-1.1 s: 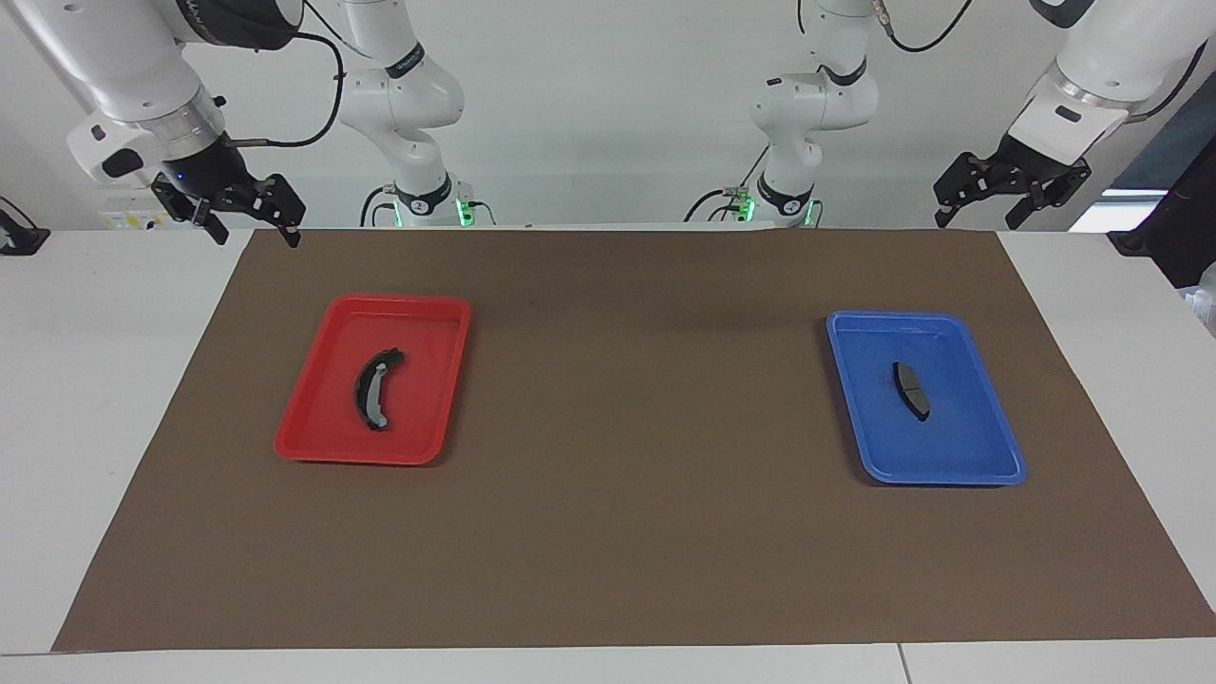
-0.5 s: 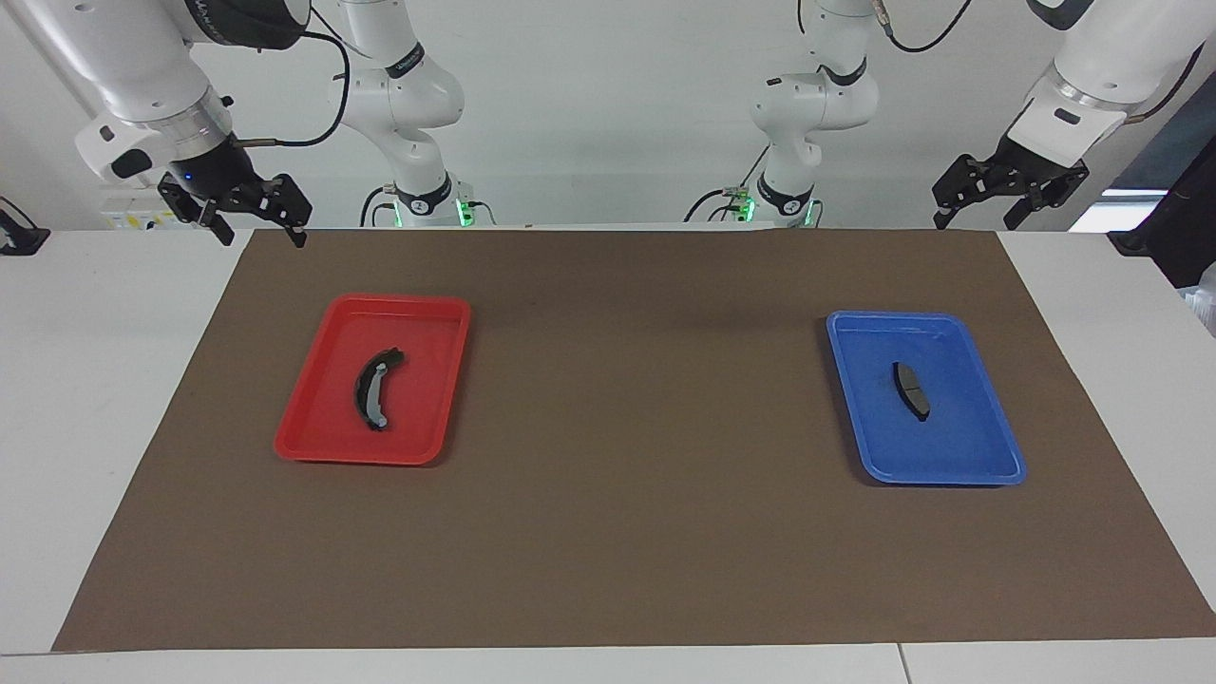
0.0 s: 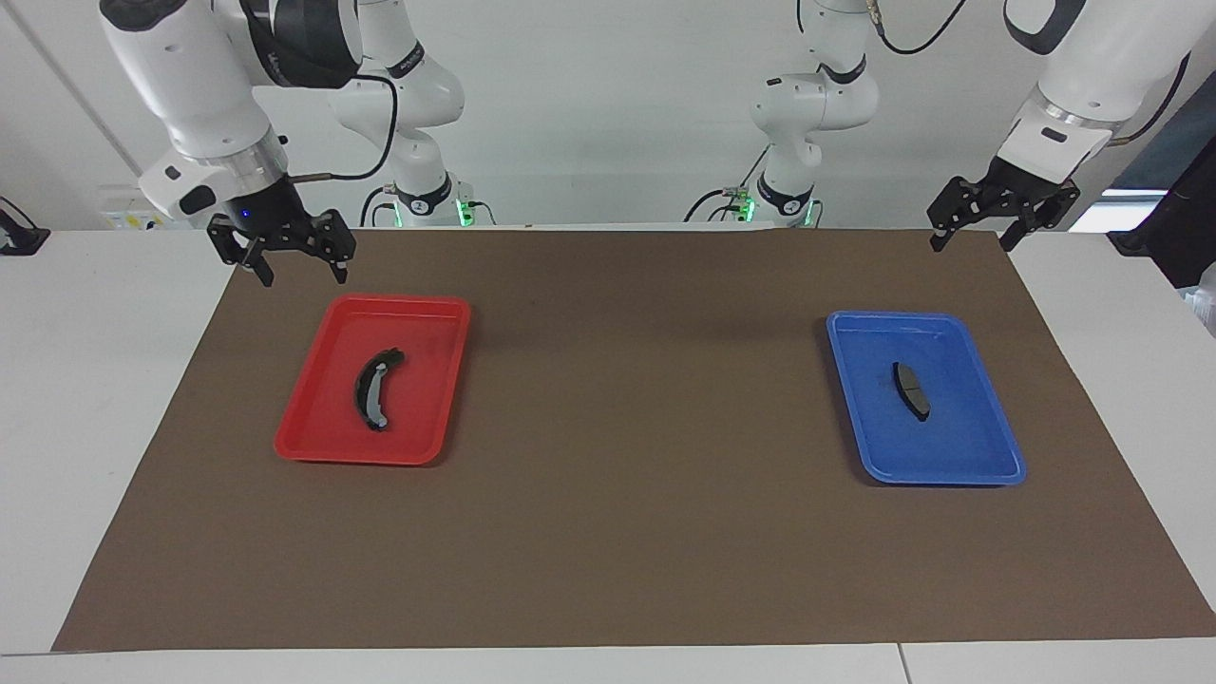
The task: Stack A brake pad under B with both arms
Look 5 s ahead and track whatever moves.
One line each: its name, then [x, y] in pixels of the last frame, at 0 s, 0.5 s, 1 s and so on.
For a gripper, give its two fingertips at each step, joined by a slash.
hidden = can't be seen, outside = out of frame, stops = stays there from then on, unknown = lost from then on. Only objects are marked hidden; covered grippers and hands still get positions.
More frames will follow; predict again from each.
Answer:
long curved brake shoe: [376, 389] [376, 389] [376, 389] [376, 389] [376, 389] [373, 386] [362, 386] [359, 389] [359, 389] [377, 388] [487, 381]
small dark brake pad: [910, 389] [910, 389] [910, 389] [912, 389] [917, 389] [920, 372] [811, 371] [701, 378] [676, 386] stops
robot's left gripper: [940, 247]/[1005, 247] [916, 315]/[974, 313] [908, 379]/[957, 375] [897, 392]/[939, 387] [902, 392]/[923, 389] [913, 367]/[934, 365] [795, 368]/[817, 365] [683, 378]/[704, 377] [659, 385]/[682, 384] [683, 370]/[734, 368] [826, 335]/[883, 335]
robot's right gripper: [272, 284]/[340, 281] [329, 358]/[386, 355] [348, 389]/[400, 385] [350, 392]/[385, 389] [359, 392]/[382, 390] [355, 387]/[378, 385] [345, 389]/[370, 386] [343, 391]/[368, 388] [343, 391]/[368, 388] [344, 389]/[369, 387] [477, 373]/[504, 369]

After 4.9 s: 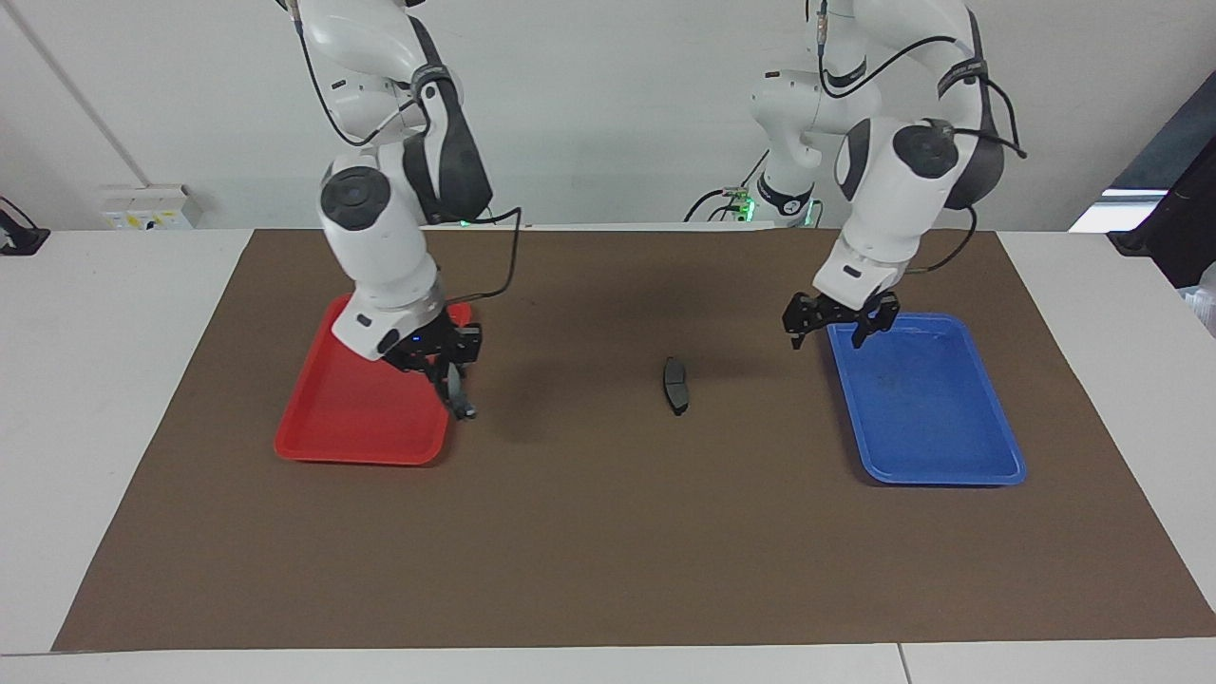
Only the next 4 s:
long curved brake shoe: [454, 380] [609, 384] [677, 383] stops
robot's left gripper: [796, 346]/[851, 345] [907, 279]/[969, 279] [934, 244]/[998, 244] stops
robot's right gripper: [432, 378]/[459, 374] [627, 377]/[651, 375] [657, 388]/[679, 385] [662, 384]/[684, 380] [647, 381]/[692, 375] [543, 371]/[602, 372] [325, 312]/[392, 314] [266, 279]/[336, 283] [229, 278]/[298, 281]

